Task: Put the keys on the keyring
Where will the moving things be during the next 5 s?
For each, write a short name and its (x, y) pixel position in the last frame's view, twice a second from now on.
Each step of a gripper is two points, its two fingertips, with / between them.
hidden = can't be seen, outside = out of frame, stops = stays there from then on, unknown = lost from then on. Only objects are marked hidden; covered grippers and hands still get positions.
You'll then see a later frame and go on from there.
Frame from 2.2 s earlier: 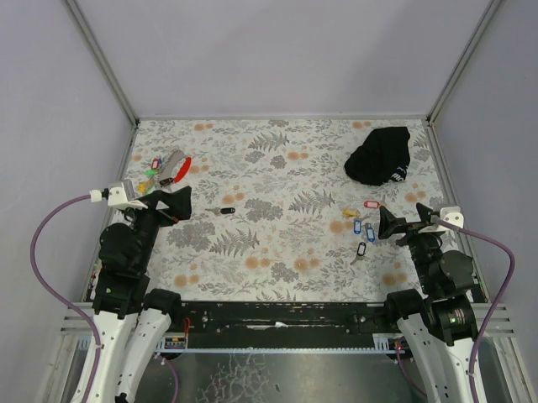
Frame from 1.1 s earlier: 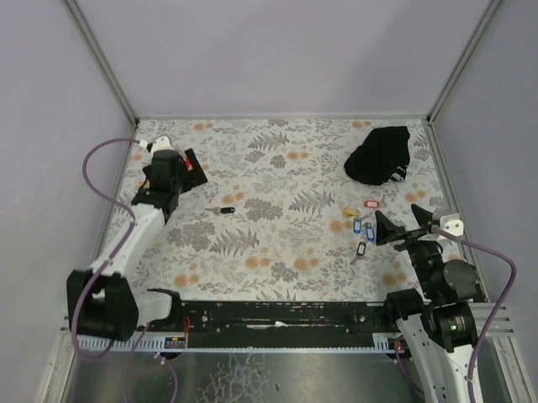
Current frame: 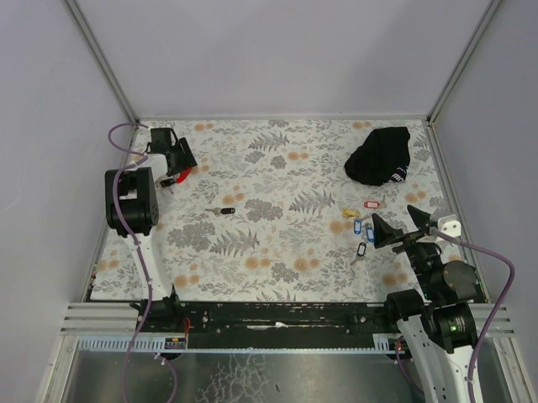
metal key holder with red handle: (174, 169) (221, 178) (271, 199) (286, 228) (281, 241) (280, 240) (280, 240) (279, 242) (277, 244) stops
robot's left gripper: (180, 169)/(192, 163) (225, 173)/(233, 171) (282, 202)/(291, 203) (276, 243)/(287, 245) (251, 235)/(270, 235) (243, 247)/(261, 243) (248, 248)/(265, 242) (251, 250)/(266, 243) (252, 252)/(266, 243) (255, 254)/(265, 245) (264, 249)/(266, 248)
robot's right gripper: (374, 213)/(407, 204) (373, 213)/(406, 204) (373, 213)/(405, 204) (365, 212)/(396, 203) (334, 213)/(356, 205) (307, 233)/(320, 229) (293, 238)/(303, 235) (290, 237)/(293, 237) (290, 238)/(290, 238) stops

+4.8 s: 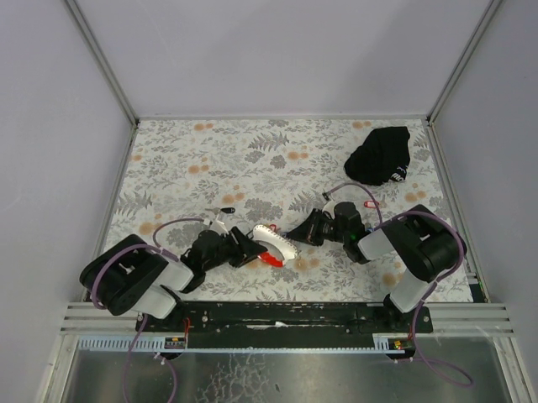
metal key holder with red handle: (275, 244) (275, 235) (271, 223) (265, 226) (263, 225) (262, 227) stops
robot's left gripper: (262, 253)/(267, 249) (267, 241)/(267, 241) (264, 218)/(265, 218) (257, 222)/(257, 222) (257, 224)/(257, 224) (257, 225)/(257, 225) (260, 228)/(261, 228) stops
robot's right gripper: (287, 235)/(288, 235) (290, 231)/(293, 231) (294, 228)/(310, 216) (304, 234)/(320, 213) (293, 242)/(302, 224) (277, 250)/(284, 232) (272, 243)/(275, 235) (272, 239)/(274, 234) (282, 232)/(285, 227) (280, 238)/(283, 232) (272, 246)/(274, 241)

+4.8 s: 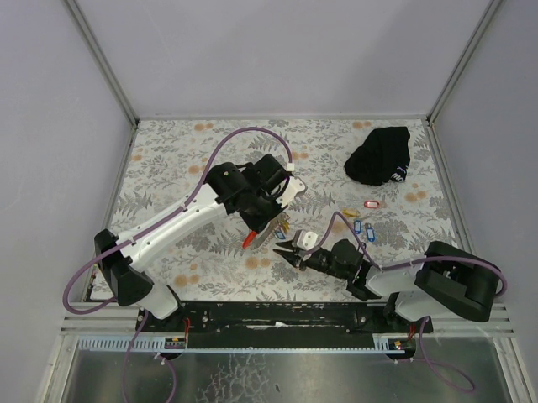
metal key holder with red handle: (264, 229) (264, 229) (265, 230) (265, 230) (265, 230) (264, 230) (264, 236) (270, 244) (275, 246) (279, 245) (280, 245)
robot's left gripper: (262, 229)/(262, 229) (262, 229)/(262, 229) (263, 230)/(263, 230) (263, 230)/(263, 230) (263, 230)/(263, 230) (260, 228)/(260, 229) (258, 230)/(263, 234) (244, 225)/(252, 228) (243, 219)/(253, 222) (266, 232)/(272, 236) (271, 257)/(275, 261)
robot's right gripper: (273, 248)/(276, 243) (272, 242)/(274, 238) (271, 237)/(273, 234) (272, 236)/(274, 233) (272, 234)/(272, 234) (275, 234)/(275, 234) (277, 238)/(277, 238) (277, 240)/(277, 240) (281, 236)/(281, 236) (282, 240)/(282, 240) (284, 249)/(284, 249)

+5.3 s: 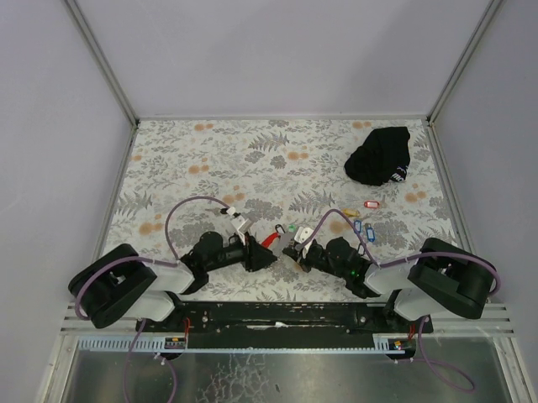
robot's left gripper: (274, 252)/(277, 256) (274, 243)/(277, 248) (281, 250)/(282, 253) (283, 254)/(283, 254) (284, 256)/(285, 257) (285, 257)/(285, 257) (283, 249)/(283, 249) (283, 252)/(283, 252) (282, 248)/(282, 248) stops
robot's right gripper: (283, 249)/(283, 249) (283, 251)/(283, 251) (284, 252)/(284, 252) (284, 253)/(284, 253) (285, 254)/(285, 254) (285, 255)/(285, 255) (289, 252)/(295, 238) (299, 244)/(314, 232) (334, 240)/(356, 237) (352, 238)/(373, 243) (351, 245)/(365, 248)

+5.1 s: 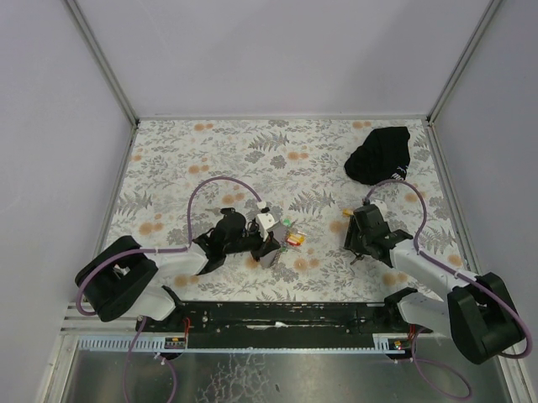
key with black-and-white tag: (360, 253) hidden hidden hidden (340, 251) (327, 251) (326, 250) (323, 250) (309, 260) (306, 264) (314, 257)
robot's right gripper: (346, 243)/(359, 246) (334, 241)/(348, 243) (346, 245)/(366, 250) (348, 254)/(365, 259) (340, 245)/(348, 247) (324, 246)/(336, 246) (327, 251)/(342, 250) (322, 254)/(338, 252) (306, 264)/(317, 261) (306, 260)/(311, 258) (311, 256)/(311, 256)

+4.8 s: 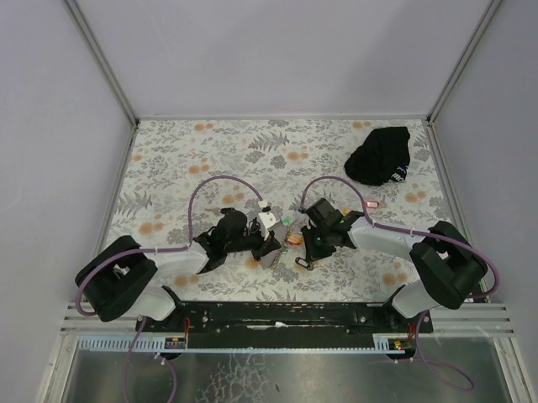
key with black-and-white tag: (306, 264) (323, 249) (332, 250) (332, 250) hidden hidden hidden (333, 239) stops
robot's right gripper: (307, 260)/(309, 260) (324, 243)/(324, 243) (331, 242)/(344, 243) (326, 257)/(341, 258) (308, 243)/(323, 244) (315, 237)/(330, 235) (329, 246)/(340, 246) (331, 246)/(339, 246) (332, 244)/(336, 244) (334, 244)/(334, 244) (329, 238)/(329, 238)

